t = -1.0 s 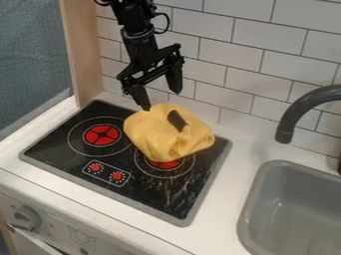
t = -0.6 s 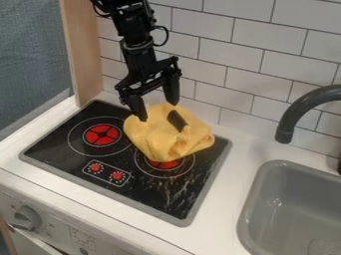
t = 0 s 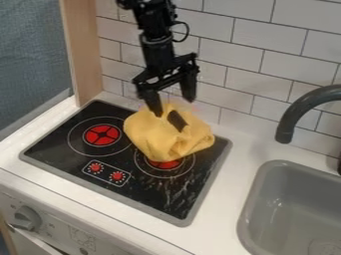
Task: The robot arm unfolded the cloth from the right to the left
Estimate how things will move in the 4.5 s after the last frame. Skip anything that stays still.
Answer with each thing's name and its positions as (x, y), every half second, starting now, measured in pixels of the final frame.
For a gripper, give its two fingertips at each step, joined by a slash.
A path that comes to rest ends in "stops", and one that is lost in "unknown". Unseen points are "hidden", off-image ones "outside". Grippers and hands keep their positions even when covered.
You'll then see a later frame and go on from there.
yellow cloth: (168, 133) (168, 133) (168, 133) (169, 133) (171, 133) (171, 134) (162, 136) (156, 141) (153, 146) (147, 149)
black robot gripper: (160, 116)/(191, 102) (172, 121)/(204, 108) (177, 128)/(207, 116) (179, 131)/(201, 123) (189, 128)/(196, 126) (180, 128)/(187, 125) (141, 132)/(148, 129) (106, 150)/(114, 147) (91, 168)/(104, 163) (75, 176)/(109, 165)

